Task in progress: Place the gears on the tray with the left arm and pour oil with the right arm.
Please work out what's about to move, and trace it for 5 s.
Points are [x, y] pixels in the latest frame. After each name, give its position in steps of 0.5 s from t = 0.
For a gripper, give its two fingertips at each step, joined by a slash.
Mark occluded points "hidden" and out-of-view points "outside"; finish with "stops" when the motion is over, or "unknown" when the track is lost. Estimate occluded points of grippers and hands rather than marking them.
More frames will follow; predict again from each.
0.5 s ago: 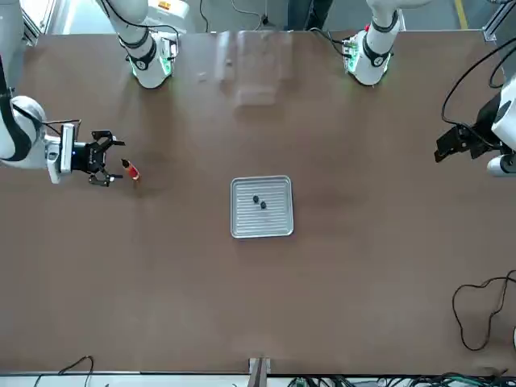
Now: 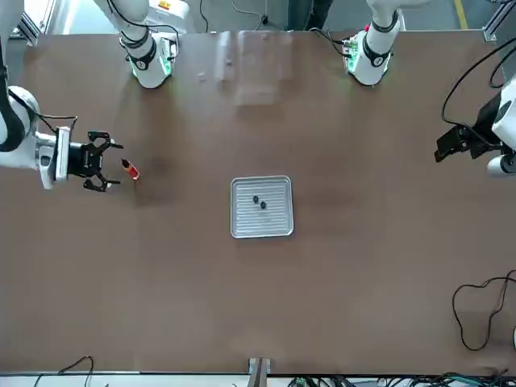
left gripper: [123, 147]/[120, 183] [119, 151]/[111, 187] [114, 155]/[103, 192] [114, 158]/[96, 191] [110, 154]/[87, 181] [103, 149]/[75, 168] [85, 139]/[52, 152] [68, 139]/[34, 142] [50, 131]/[13, 132] [45, 131]/[9, 131] [52, 134]/[17, 134]

